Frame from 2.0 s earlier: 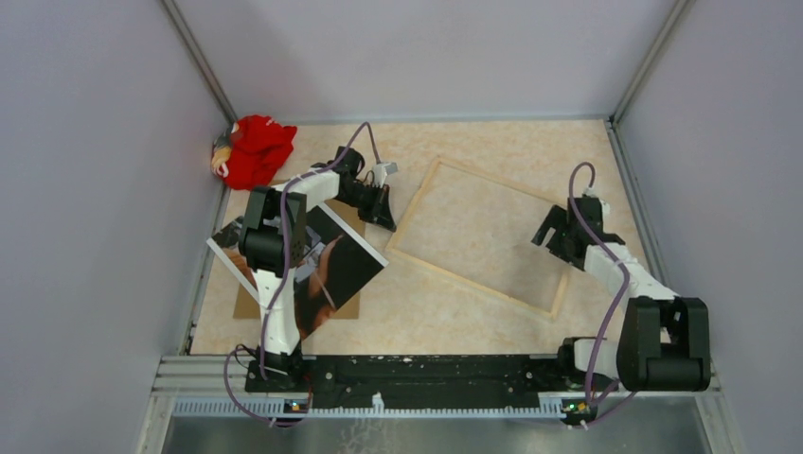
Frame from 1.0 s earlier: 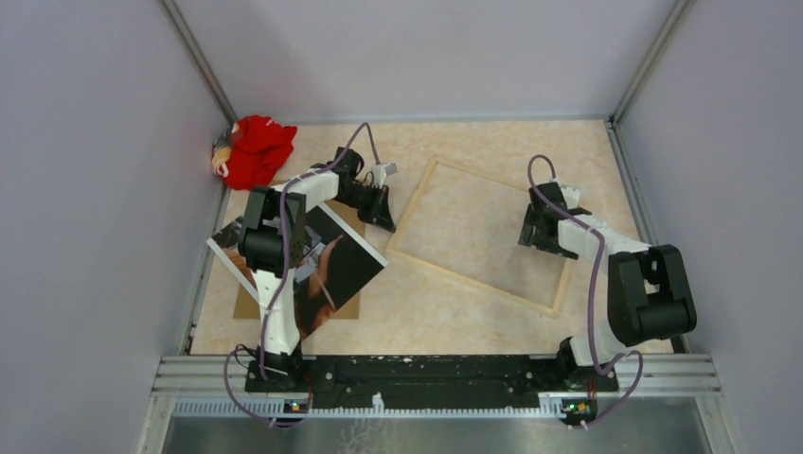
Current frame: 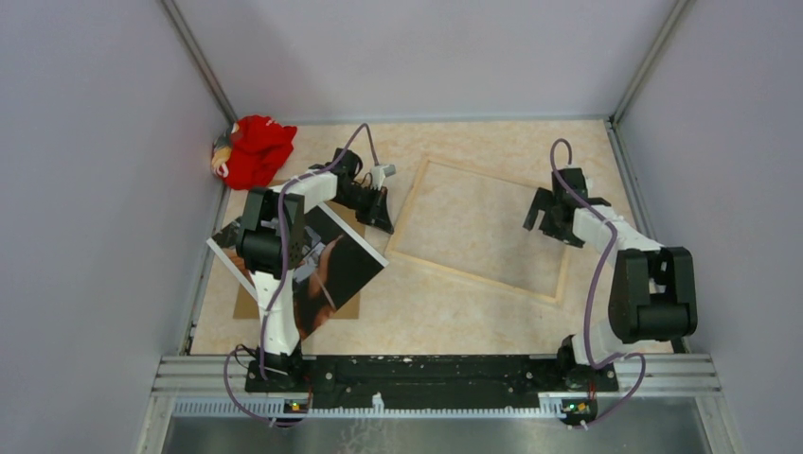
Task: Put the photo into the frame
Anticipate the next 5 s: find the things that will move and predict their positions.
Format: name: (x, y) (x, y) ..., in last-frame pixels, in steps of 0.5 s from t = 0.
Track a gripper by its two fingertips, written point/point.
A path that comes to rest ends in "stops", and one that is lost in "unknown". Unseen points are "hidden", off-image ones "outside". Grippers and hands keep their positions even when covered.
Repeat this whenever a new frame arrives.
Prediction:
robot's right gripper: (532, 229)/(565, 241) (532, 226)/(566, 238) (534, 228)/(567, 240) (538, 228)/(572, 240) (567, 198)/(567, 198) (574, 213)/(574, 213) (571, 217)/(571, 217) (570, 217)/(570, 217) (568, 214)/(568, 214) (567, 214)/(567, 214) (559, 217)/(560, 217)

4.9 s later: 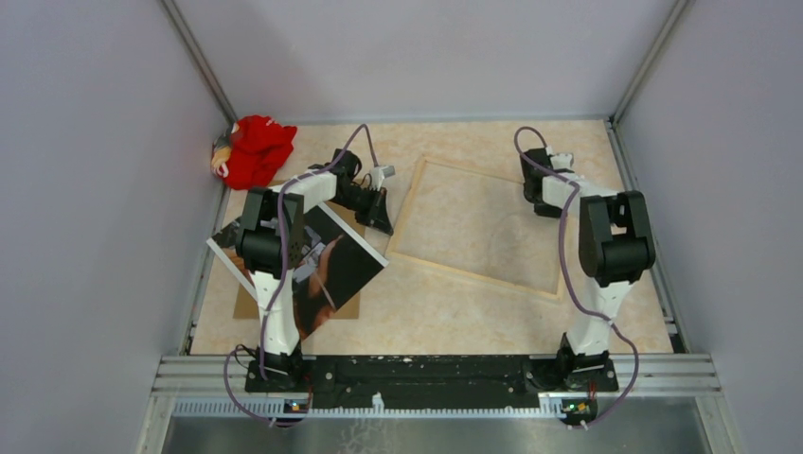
robot's right gripper: (561, 217)/(561, 217) (559, 215)/(560, 215) (566, 214)/(567, 214) (570, 213)/(570, 213) (571, 216)/(571, 216) (570, 210)/(570, 210) (581, 204)/(581, 204) (577, 209)/(577, 209) (571, 214)/(573, 215) (532, 182)/(534, 183) (520, 188)/(522, 189)

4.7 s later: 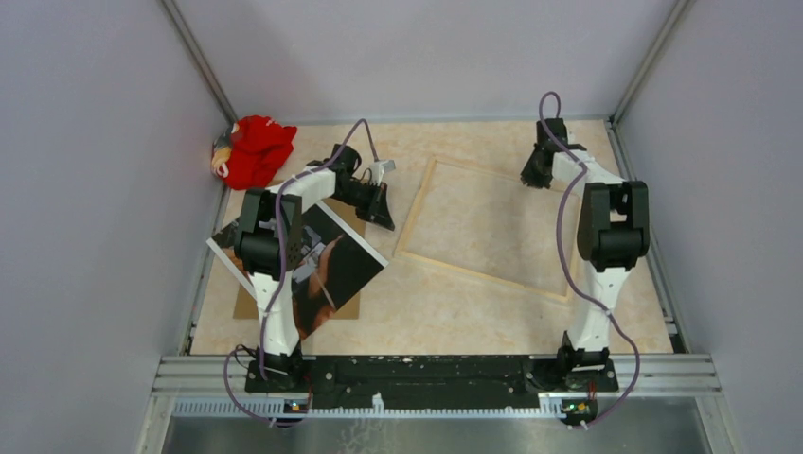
wooden picture frame: (493, 226) (493, 226) (493, 226) (493, 226) (493, 226) (493, 226) (490, 227) (480, 233) (472, 242) stops
robot's left gripper: (394, 228)/(394, 228) (396, 221)/(396, 221) (397, 218)/(397, 218) (397, 218)/(397, 218) (398, 217)/(398, 217) (406, 225)/(408, 226) (412, 221)/(413, 222) (419, 199)/(419, 199) (408, 177)/(414, 182) (360, 227)/(366, 234) (369, 223)/(376, 230)
robot's right gripper: (526, 183)/(527, 184) (514, 187)/(515, 188) (489, 184)/(490, 185) (480, 181)/(482, 181) (464, 179)/(465, 179) (483, 155)/(501, 164) (511, 167)/(532, 176) (528, 191)/(541, 198) (534, 209)/(544, 216) (530, 206)/(546, 217) (533, 211)/(549, 221)

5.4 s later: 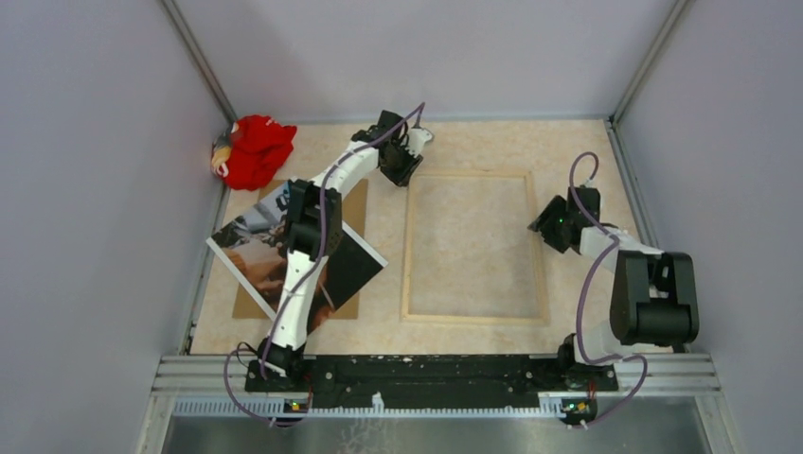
photo print with white back: (297, 258) (297, 258) (297, 258) (297, 258) (297, 258) (297, 258) (299, 258) (351, 222) (420, 199) (460, 235) (485, 260)
robot's left gripper: (400, 179)/(407, 185) (342, 168)/(357, 177) (265, 237)/(279, 243) (265, 256)/(277, 261) (268, 259)/(278, 264) (269, 258)/(279, 263) (269, 258)/(280, 263) (270, 225)/(288, 232) (281, 222)/(298, 229) stops
robot's right gripper: (531, 228)/(545, 240) (483, 186)/(509, 197) (377, 213)/(397, 215) (364, 230)/(383, 232) (358, 243)/(374, 244) (356, 255)/(367, 256) (363, 258)/(364, 258) (377, 226)/(377, 226) (504, 143)/(504, 143) (439, 233)/(439, 233) (422, 269)/(422, 269)

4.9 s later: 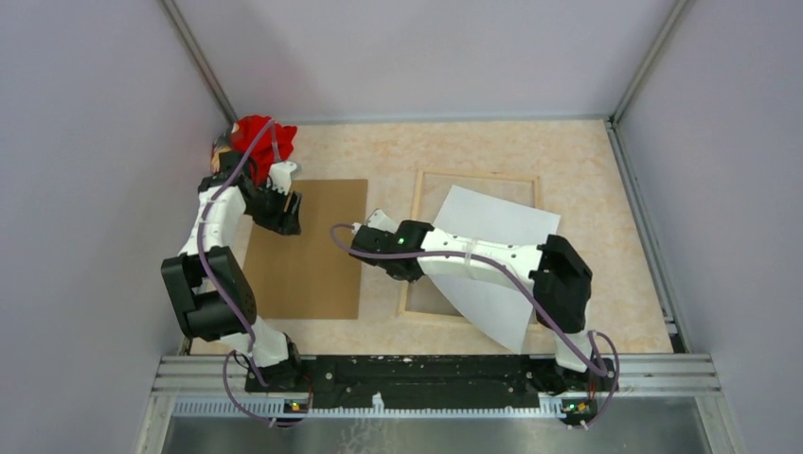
photo print with white back: (489, 261) (476, 260) (472, 260) (472, 257) (474, 247) stops
robot's right gripper: (424, 262)/(424, 262) (411, 276)/(411, 276) (411, 282)/(411, 282) (421, 275)/(421, 275) (424, 259)/(424, 259) (428, 258)/(428, 258) (438, 258)/(438, 258) (435, 251)/(435, 251) (437, 254)/(437, 253) (435, 248)/(435, 248) (442, 246)/(442, 246)

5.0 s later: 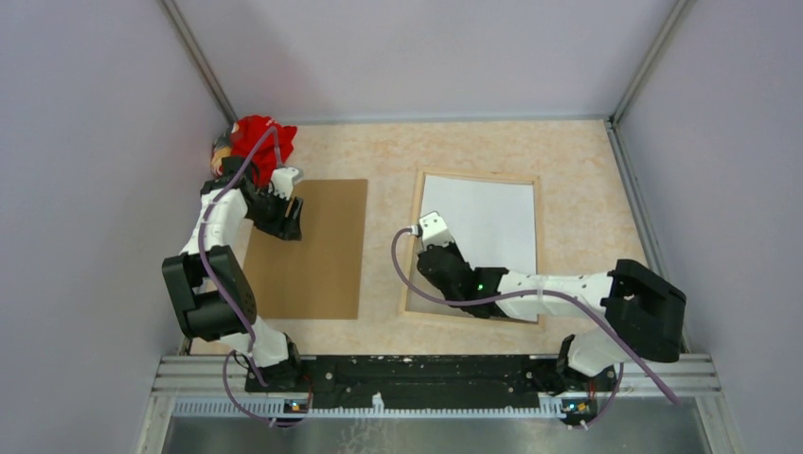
robot's left gripper: (285, 230)/(301, 238) (284, 230)/(301, 238) (283, 231)/(301, 239) (285, 232)/(303, 241) (288, 234)/(306, 243) (288, 234)/(306, 243) (287, 234)/(306, 243) (287, 234)/(306, 243) (287, 234)/(306, 243) (286, 232)/(305, 242) (230, 224)/(253, 229)
robot's right gripper: (441, 246)/(441, 246) (447, 252)/(447, 252) (419, 261)/(451, 247) (405, 272)/(434, 254) (437, 291)/(437, 291) (430, 301)/(430, 301) (424, 300)/(424, 300) (430, 301)/(430, 301) (439, 306)/(439, 306) (414, 282)/(421, 280) (361, 250)/(386, 245)

